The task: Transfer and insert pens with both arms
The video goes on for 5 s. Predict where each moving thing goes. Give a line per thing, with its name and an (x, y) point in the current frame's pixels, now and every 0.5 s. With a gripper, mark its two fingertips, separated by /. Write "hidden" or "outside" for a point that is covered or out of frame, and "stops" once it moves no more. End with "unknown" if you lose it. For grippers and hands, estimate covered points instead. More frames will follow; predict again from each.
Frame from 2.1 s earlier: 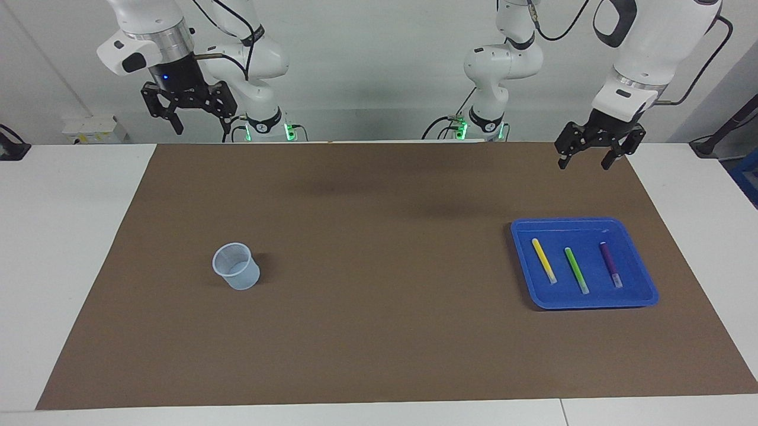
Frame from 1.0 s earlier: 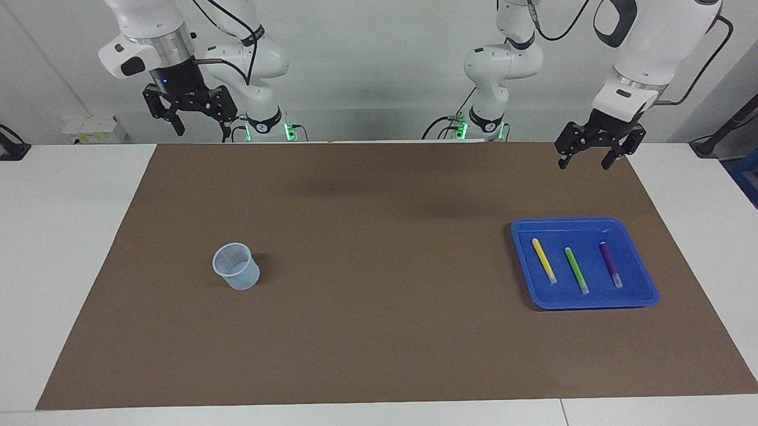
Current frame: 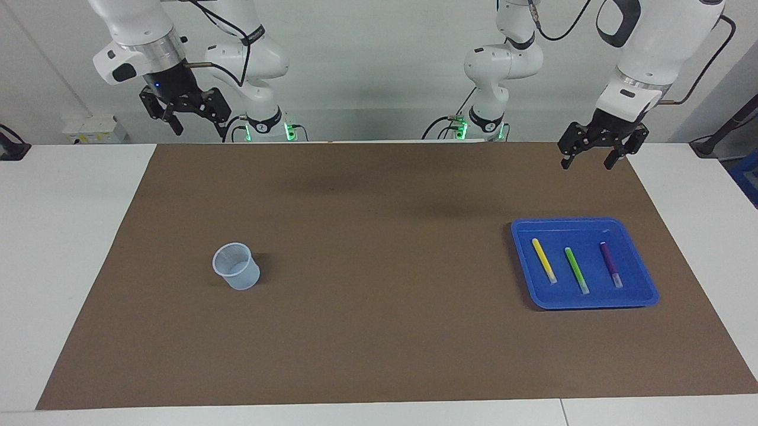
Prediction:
robot's left gripper: (570, 166)/(609, 166) (565, 179)/(603, 178) (559, 191)/(595, 190) (555, 214)/(588, 214) (551, 228)/(578, 223) (548, 246)/(573, 240) (546, 257)/(566, 252) (543, 260)/(560, 256) (541, 263)/(557, 259) (539, 263)/(552, 260) (540, 263)/(545, 261)

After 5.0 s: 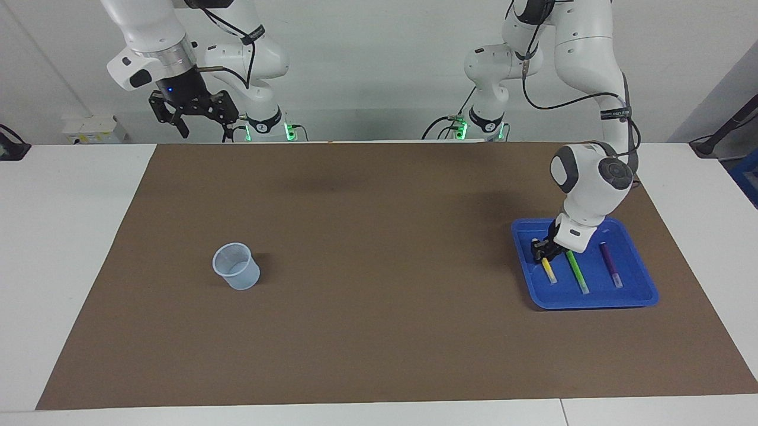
yellow pen: (545, 260) (548, 261) (557, 260) (545, 249) (509, 230) (469, 210) (442, 199) (420, 193) (393, 185) (382, 182) (381, 182)
robot's left gripper: (540, 263)/(545, 261) (546, 264)/(551, 263) (555, 259)/(560, 258) (534, 246)/(538, 244) (493, 227)/(496, 223) (462, 213)/(464, 209) (439, 203)/(440, 198) (399, 191)/(400, 186) (380, 186)/(381, 181) stops
robot's right gripper: (188, 135)/(229, 135) (188, 135)/(229, 135) (188, 135)/(229, 135) (209, 138)/(248, 135) (256, 146)/(293, 140) (286, 149)/(319, 147) (314, 161)/(345, 161) (343, 175)/(371, 173) (347, 175)/(374, 173) (350, 175)/(374, 173) (358, 175)/(374, 173)

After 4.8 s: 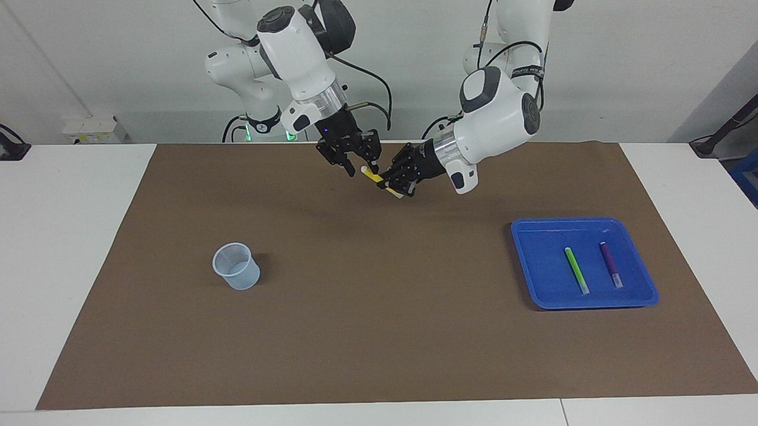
yellow pen: (381, 182) (380, 182) (376, 186) (374, 187) (350, 186) (300, 187) (233, 195) (203, 217) (212, 236) (217, 243) (219, 245)
robot's left gripper: (380, 186)/(381, 181) (379, 187)/(379, 181) (379, 189)/(380, 180) (383, 198)/(385, 170) (401, 201)/(410, 174) (442, 206)/(463, 189) (482, 218)/(512, 214) (527, 239)/(562, 240) (555, 260)/(588, 259) (560, 268)/(593, 267) (563, 271)/(595, 269)
robot's right gripper: (354, 175)/(376, 172) (365, 174)/(373, 173) (365, 175)/(372, 174) (364, 177)/(370, 176) (346, 179)/(353, 178) (297, 176)/(305, 174) (204, 183)/(212, 182) (191, 206)/(199, 204) (198, 228)/(206, 226) (206, 234)/(215, 232) (207, 234)/(215, 233)

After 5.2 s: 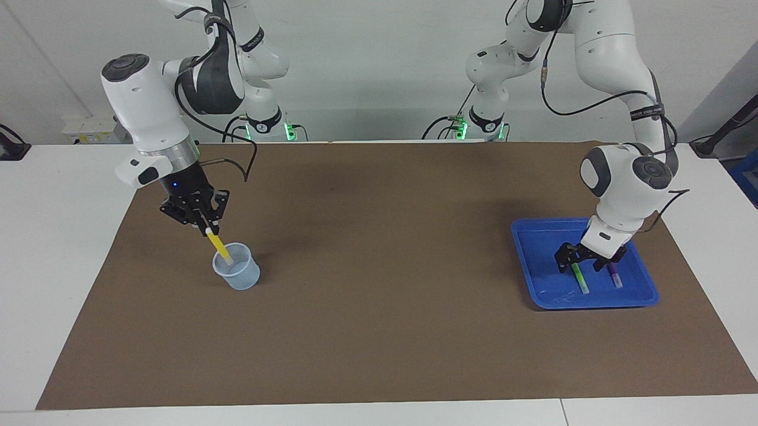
yellow pen: (219, 245) (231, 263) stops
green pen: (577, 270) (577, 270) (577, 270) (577, 270) (577, 270) (577, 270) (577, 270) (575, 270) (561, 260) (539, 242) (516, 225)
robot's left gripper: (564, 271)/(595, 270) (566, 275)/(594, 273) (566, 275)/(587, 274) (566, 275)/(588, 274) (570, 275)/(590, 273) (570, 275)/(588, 273) (569, 274)/(586, 273) (573, 275)/(579, 274) (571, 265)/(577, 265) (545, 241)/(550, 240) (517, 229)/(521, 226)
robot's right gripper: (208, 234)/(216, 233) (194, 233)/(228, 228) (193, 233)/(228, 228) (207, 230)/(241, 227) (229, 222)/(262, 220) (246, 211)/(279, 212) (251, 200)/(283, 203) (265, 190)/(297, 191) (304, 177)/(334, 179) (331, 167)/(360, 171) (350, 157)/(378, 163)

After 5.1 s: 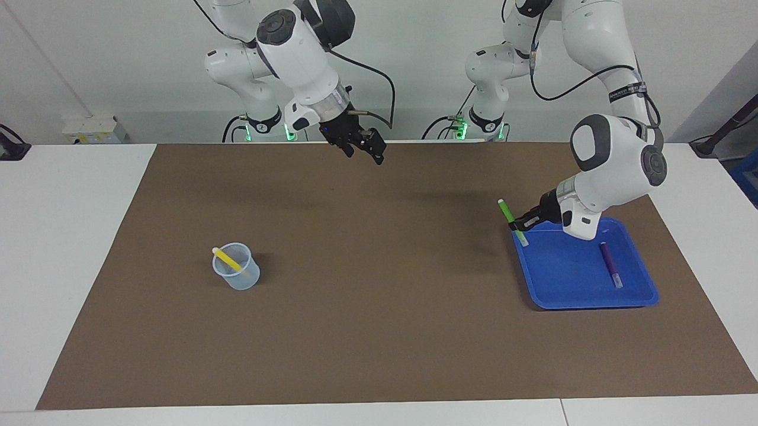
green pen: (513, 222) (474, 217) (441, 209) (413, 202) (400, 198) (396, 195) (396, 195) (395, 194) (392, 194) (380, 197) (336, 194)
robot's left gripper: (511, 228)/(515, 225) (476, 223)/(479, 219) (438, 216)/(440, 212) (410, 208)/(412, 203) (398, 203)/(400, 198) (396, 202)/(398, 197) (397, 201)/(399, 196) (395, 200)/(397, 195) (395, 200)/(397, 195) (397, 209)/(404, 187) (411, 214)/(421, 188)
robot's right gripper: (354, 154)/(381, 161) (378, 147)/(403, 156) (394, 150)/(416, 158) (386, 168)/(408, 176) (382, 174)/(403, 179) (373, 181)/(393, 186) (374, 182)/(391, 187) (380, 184)/(390, 187) (383, 185)/(390, 186) (374, 191)/(380, 192) (336, 189)/(343, 189)

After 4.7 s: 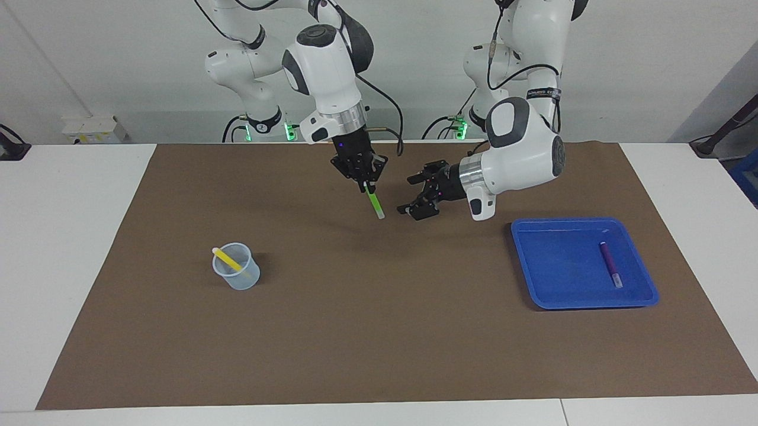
green pen: (373, 198) (303, 191) (232, 200) (222, 203) (222, 232) (228, 248) (237, 259) stops
robot's left gripper: (400, 211)/(409, 184) (424, 212)/(440, 190) (466, 211)/(488, 195) (507, 217)/(535, 209) (555, 242)/(592, 245) (570, 252)/(609, 256) (581, 268)/(615, 270) (586, 272)/(619, 274) (590, 272)/(622, 274) (599, 271)/(631, 271) (602, 270)/(634, 270)
robot's right gripper: (365, 191)/(372, 192) (293, 185)/(300, 184) (217, 193)/(225, 191) (213, 202)/(221, 201) (211, 224)/(219, 223) (215, 238)/(223, 236) (213, 241)/(232, 236) (193, 224)/(234, 214) (194, 171)/(236, 162) (257, 154)/(296, 150) (264, 155)/(303, 151)

